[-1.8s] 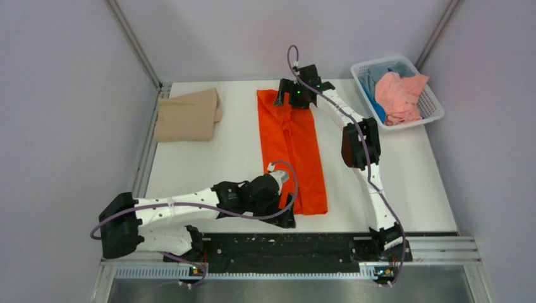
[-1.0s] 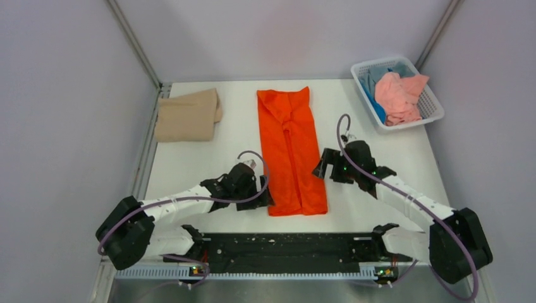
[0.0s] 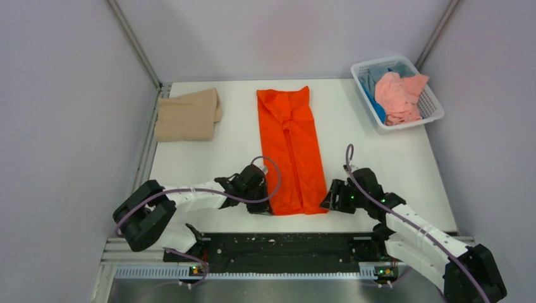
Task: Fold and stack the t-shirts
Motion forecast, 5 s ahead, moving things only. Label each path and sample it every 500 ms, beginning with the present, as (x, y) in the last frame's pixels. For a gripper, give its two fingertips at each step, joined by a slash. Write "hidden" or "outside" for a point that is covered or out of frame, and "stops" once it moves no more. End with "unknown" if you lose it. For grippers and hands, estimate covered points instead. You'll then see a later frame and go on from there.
orange t-shirt: (291, 153) (292, 157) (291, 161) (289, 147) (290, 138) stops
robot's left gripper: (273, 213)/(273, 213) (274, 219)/(274, 219) (273, 218)/(273, 218) (274, 181)/(274, 181) (266, 145)/(266, 145) (262, 141)/(262, 141) (249, 139)/(270, 133) (247, 164)/(268, 158) (258, 179)/(269, 176) (260, 176)/(268, 174) (268, 170)/(268, 170)
robot's right gripper: (320, 205)/(331, 207) (324, 213)/(325, 213) (324, 213)/(324, 213) (319, 171)/(319, 171) (316, 137)/(316, 137) (314, 134)/(315, 134) (302, 122)/(320, 125) (311, 149)/(331, 151) (314, 169)/(328, 173) (314, 166)/(322, 168) (318, 169)/(318, 169)

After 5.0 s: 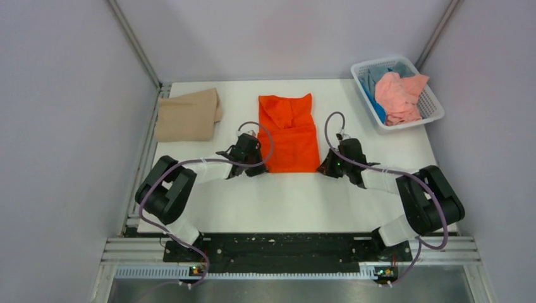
orange t-shirt: (289, 136) (291, 161) (289, 156) (289, 148) (289, 141) (288, 140) (288, 140) (288, 140) (289, 140) (293, 140) (253, 134)
robot's left gripper: (267, 172)/(267, 172) (262, 202)/(262, 202) (264, 181)/(264, 181) (254, 138)/(254, 138) (256, 120)/(256, 120) (257, 125)/(258, 124) (245, 119)/(265, 112) (247, 140)/(266, 133) (258, 144)/(272, 139) (272, 142)/(272, 142) (233, 125)/(233, 125)
robot's right gripper: (318, 170)/(318, 170) (320, 200)/(320, 200) (318, 176)/(318, 176) (320, 138)/(321, 138) (319, 121)/(319, 121) (313, 121)/(316, 122) (308, 111)/(327, 116) (318, 135)/(337, 138) (320, 135)/(340, 138) (321, 136)/(342, 139) (323, 136)/(345, 140)

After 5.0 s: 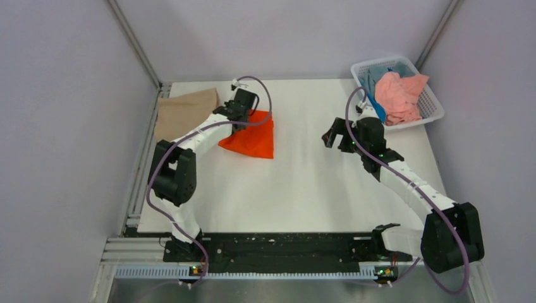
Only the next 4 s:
orange t-shirt: (250, 134) (233, 131) (208, 119) (201, 108) (194, 118) (189, 120) (185, 123) stops
robot's left gripper: (230, 124)/(230, 124) (212, 121)/(212, 121) (189, 104)/(190, 104) (180, 95)/(180, 95) (176, 109)/(177, 109) (167, 115)/(169, 115) (156, 117)/(178, 112) (199, 123)/(221, 116) (211, 155)/(231, 151)
robot's right gripper: (324, 136)/(345, 140) (325, 137)/(347, 141) (326, 137)/(347, 140) (328, 138)/(350, 142) (328, 138)/(351, 142) (328, 138)/(351, 142) (328, 140)/(350, 144) (328, 138)/(349, 142) (336, 149)/(359, 153)

